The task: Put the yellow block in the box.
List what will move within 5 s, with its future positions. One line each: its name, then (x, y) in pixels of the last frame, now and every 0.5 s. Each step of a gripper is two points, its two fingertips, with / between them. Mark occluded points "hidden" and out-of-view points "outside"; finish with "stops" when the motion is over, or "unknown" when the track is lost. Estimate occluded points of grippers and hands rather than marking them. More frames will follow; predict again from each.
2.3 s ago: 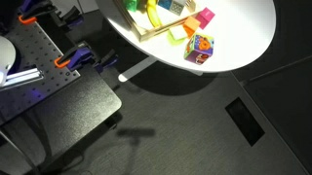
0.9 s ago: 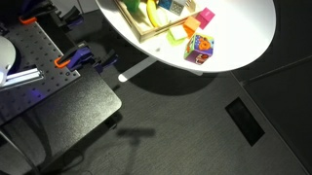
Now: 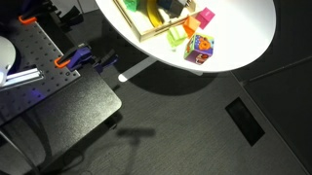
black robot gripper: outside outside outside outside outside (196, 20)/(187, 1) (191, 27)/(181, 9) (188, 34)/(177, 14) (188, 48)/(179, 19) (187, 51)/(178, 24) (186, 49)/(176, 24)

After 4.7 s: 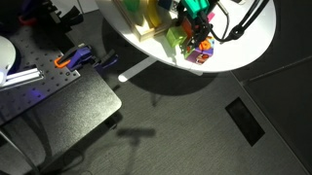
yellow-green block: (177, 35) (176, 36) (176, 36) (176, 36) (176, 37) (179, 32) (181, 27) (173, 11) (161, 14) (148, 19) (146, 20)
black robot gripper: (187, 52)/(177, 25) (186, 49)/(175, 24) (184, 49)/(174, 23) (183, 49)/(173, 25) (182, 48)/(171, 27) (183, 42)/(173, 22) (184, 36)/(176, 17) (177, 20)/(168, 3) (170, 19)/(158, 2) outside outside

